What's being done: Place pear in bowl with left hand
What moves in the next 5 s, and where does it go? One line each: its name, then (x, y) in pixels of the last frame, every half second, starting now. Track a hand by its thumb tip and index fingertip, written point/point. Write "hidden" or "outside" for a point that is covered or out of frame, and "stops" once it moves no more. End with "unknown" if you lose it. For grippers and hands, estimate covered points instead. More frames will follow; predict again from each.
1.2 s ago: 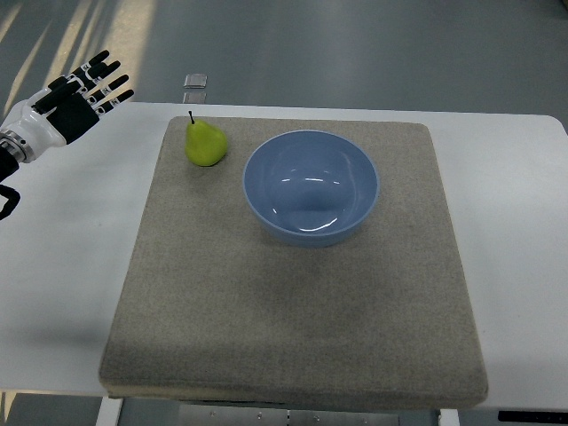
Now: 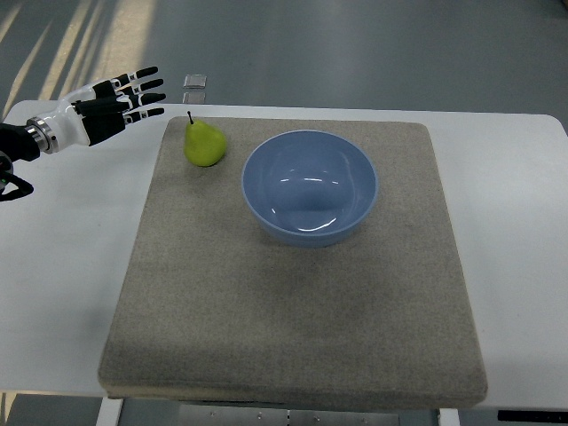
green pear: (206, 143) (206, 143) (206, 143) (206, 143) (206, 143) (205, 146) (205, 145) (214, 128) (244, 108) (274, 145) (304, 183)
black and white robot left hand: (128, 106)/(156, 69) (153, 122)/(179, 79) (178, 138)/(202, 89) (198, 154)/(220, 100) (201, 167)/(223, 113) (199, 175)/(222, 123) (200, 172)/(220, 126) (211, 156)/(231, 112) (240, 140)/(269, 94) (261, 170)/(298, 123) (282, 199)/(327, 151)

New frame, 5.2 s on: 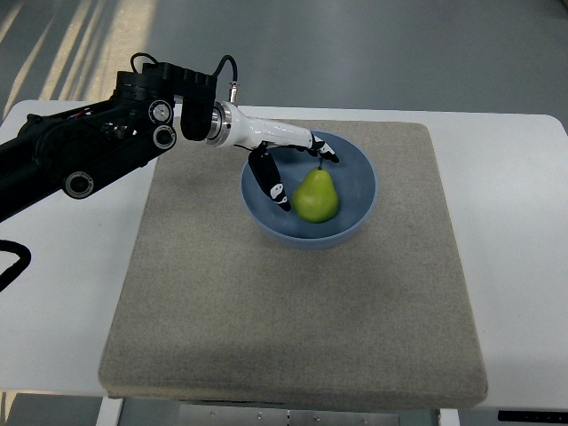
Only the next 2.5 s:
black and white robot left hand: (289, 209)/(337, 162) (241, 163)/(283, 118) (192, 116)/(229, 74) (156, 97)/(190, 61) (143, 93)/(171, 72) (138, 62)/(155, 57)

